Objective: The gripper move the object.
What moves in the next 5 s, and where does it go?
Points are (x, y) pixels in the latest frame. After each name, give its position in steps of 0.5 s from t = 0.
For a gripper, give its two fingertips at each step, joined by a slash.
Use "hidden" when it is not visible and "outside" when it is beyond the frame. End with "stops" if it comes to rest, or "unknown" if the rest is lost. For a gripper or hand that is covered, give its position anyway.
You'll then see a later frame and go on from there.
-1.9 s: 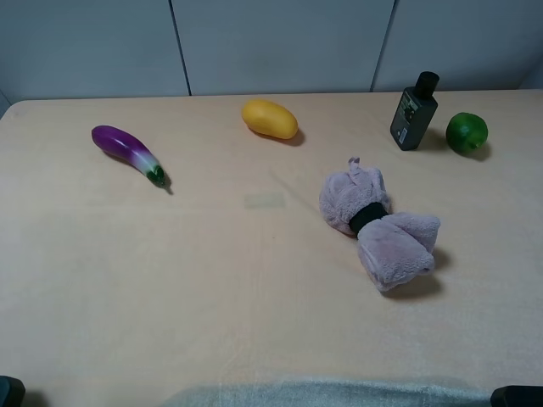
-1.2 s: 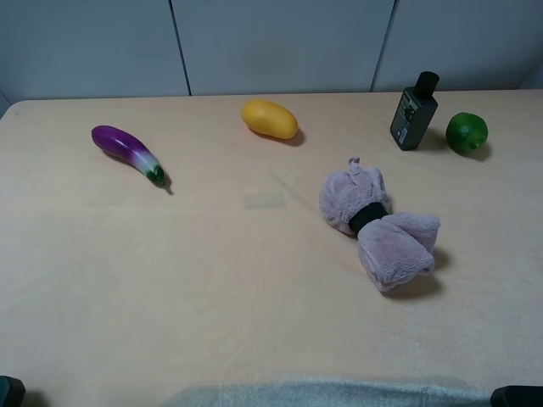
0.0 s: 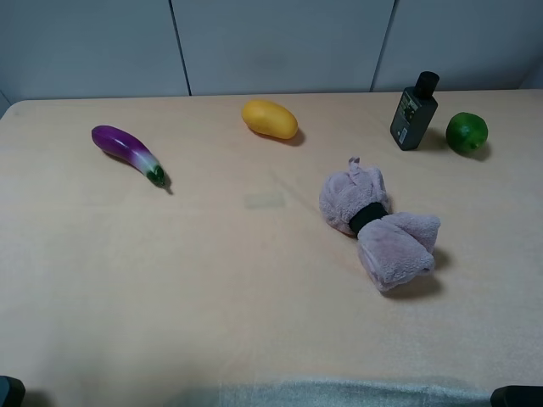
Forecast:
black robot gripper: outside outside outside (0, 85)/(42, 70) (16, 111)/(92, 98) (58, 139)/(124, 120) (91, 146)/(146, 123) (97, 155)/(146, 128) (92, 162)/(138, 134) (98, 168)/(137, 142) (106, 164)/(133, 145)

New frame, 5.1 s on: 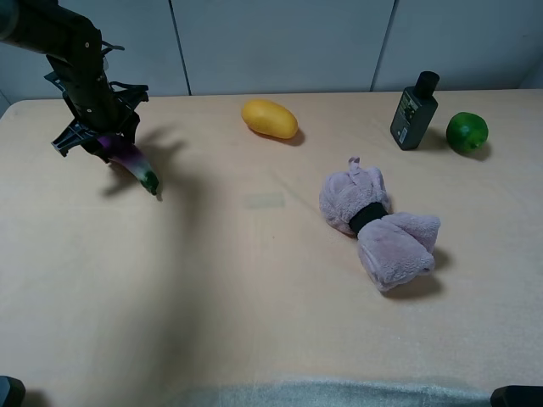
purple eggplant: (126, 156) (124, 154) (117, 137) (110, 121) (123, 107) (170, 120) (208, 143) (245, 165) (273, 191) (286, 221) (291, 240)
black robot gripper: (108, 163)/(132, 145) (106, 161)/(130, 143) (97, 144)/(122, 125) (92, 131)/(120, 110) (105, 115)/(137, 94) (150, 125)/(185, 106) (185, 142)/(223, 124) (221, 159)/(262, 143) (248, 179)/(292, 164) (261, 208)/(303, 197) (267, 226)/(306, 216)

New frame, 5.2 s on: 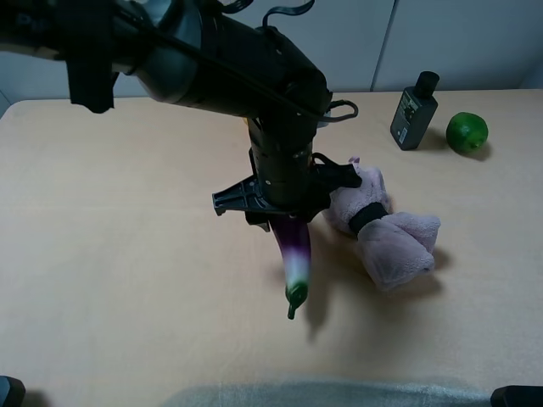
black robot gripper: (268, 231)/(306, 222) (272, 239)/(310, 229) (272, 239)/(310, 230) (269, 241)/(314, 230) (267, 238)/(320, 225) (262, 231)/(323, 217) (244, 205)/(315, 198) (211, 177)/(291, 183) (161, 139)/(249, 168) (110, 90)/(204, 133) (72, 61)/(171, 103)

